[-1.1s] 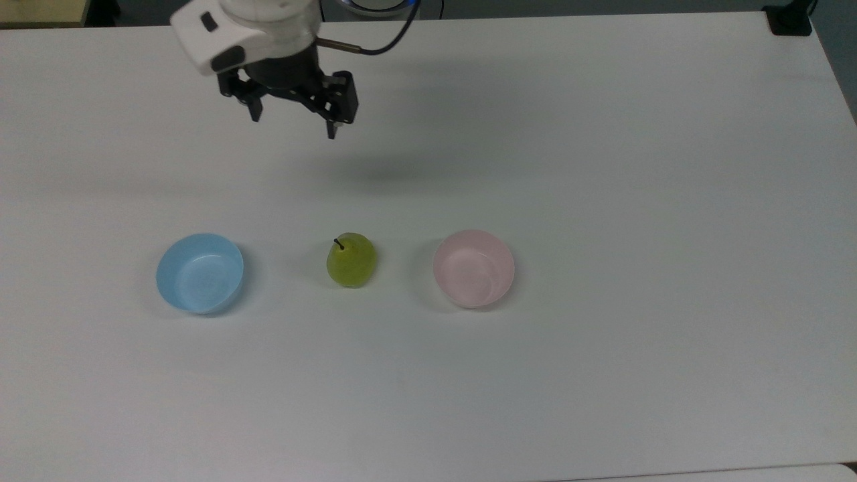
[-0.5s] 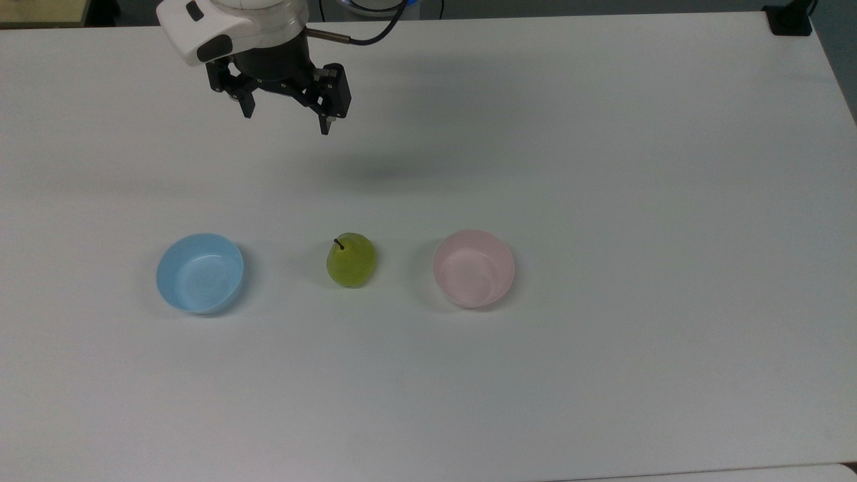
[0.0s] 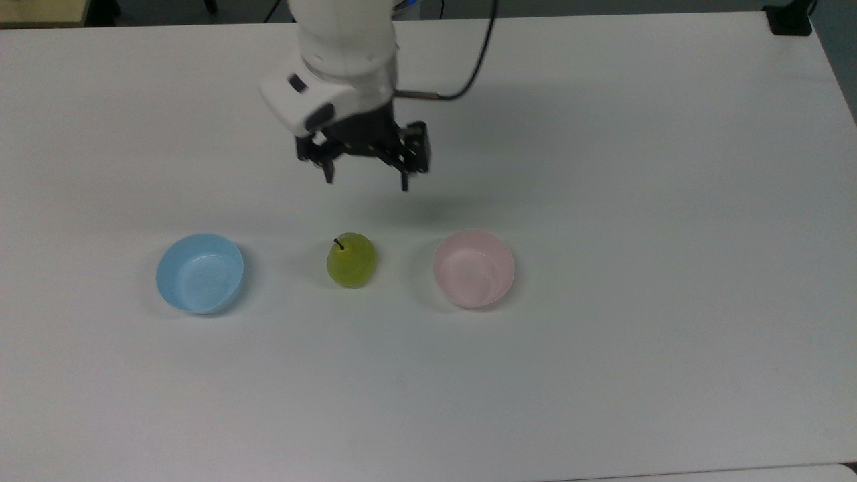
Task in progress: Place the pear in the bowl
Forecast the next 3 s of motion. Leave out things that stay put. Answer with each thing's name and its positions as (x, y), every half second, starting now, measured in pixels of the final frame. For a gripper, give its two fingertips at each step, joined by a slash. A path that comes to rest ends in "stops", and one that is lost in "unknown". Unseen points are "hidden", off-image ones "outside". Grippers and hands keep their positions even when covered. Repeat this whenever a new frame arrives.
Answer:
green pear: (351, 260) (351, 260) (349, 261) (349, 258) (391, 248) (462, 251) (462, 263)
gripper: (334, 177)/(402, 184) (318, 214)/(383, 216) (322, 249)/(382, 251) (329, 255)/(368, 256) (373, 235)/(415, 237) (446, 245)/(487, 247) (436, 246)/(495, 250)

